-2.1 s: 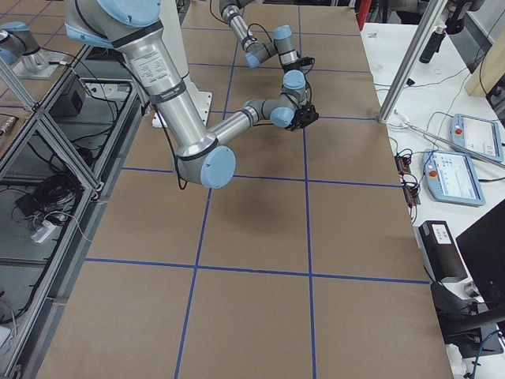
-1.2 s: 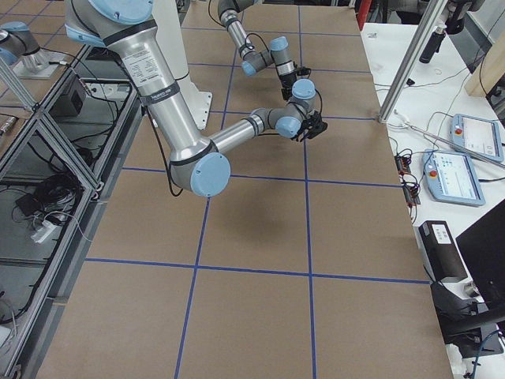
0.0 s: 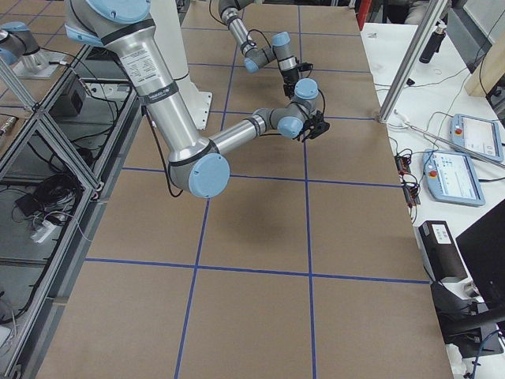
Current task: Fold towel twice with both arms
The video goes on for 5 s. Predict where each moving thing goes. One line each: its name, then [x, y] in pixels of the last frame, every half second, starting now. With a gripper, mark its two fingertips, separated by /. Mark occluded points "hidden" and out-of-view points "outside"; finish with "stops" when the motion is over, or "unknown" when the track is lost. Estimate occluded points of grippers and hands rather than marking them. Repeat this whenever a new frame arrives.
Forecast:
robot's left gripper: [295, 102]/[305, 102] [296, 103]/[306, 104] [298, 101]/[308, 102] [298, 102]/[308, 102] [288, 108]/[298, 108] [282, 112]/[292, 112] [280, 112]/[290, 113] [280, 110]/[289, 111] [282, 99]/[292, 98] [293, 65]/[300, 66] [298, 29]/[298, 35]
robot's right gripper: [315, 128]/[298, 139] [315, 129]/[298, 139] [315, 129]/[298, 139] [317, 131]/[300, 142] [318, 134]/[301, 144] [317, 134]/[300, 144] [317, 135]/[300, 145] [317, 135]/[301, 146] [321, 136]/[304, 147] [329, 141]/[313, 156] [324, 172]/[316, 193]

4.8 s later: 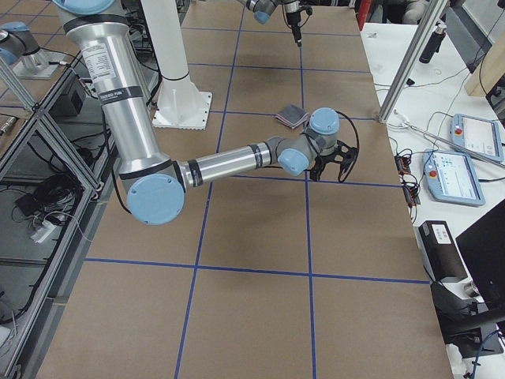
robot's left gripper: [297, 39]/[300, 43] [297, 15]/[295, 23] [292, 5]/[291, 12] outside/[289, 3] outside stops
robot's right gripper: [328, 159]/[318, 178] [313, 197]/[312, 220] [307, 216]/[310, 240] [302, 226]/[305, 251] [298, 229]/[302, 255] [297, 230]/[301, 256] [295, 234]/[298, 261] [293, 237]/[295, 263] [291, 231]/[293, 257] [286, 230]/[288, 257] [287, 227]/[288, 253]

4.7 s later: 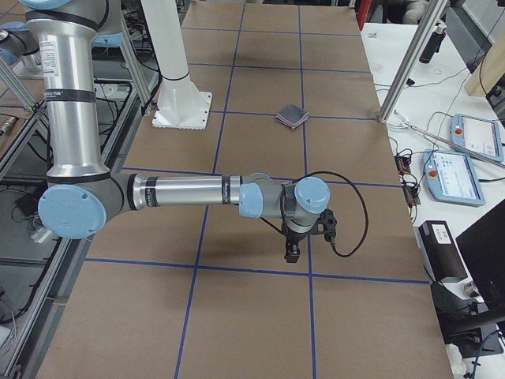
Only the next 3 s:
robot's right gripper: [286, 230]/[288, 256] [286, 224]/[288, 250] [286, 225]/[288, 252] [290, 226]/[293, 253] [292, 226]/[295, 253] [293, 224]/[295, 250] [291, 220]/[294, 246]

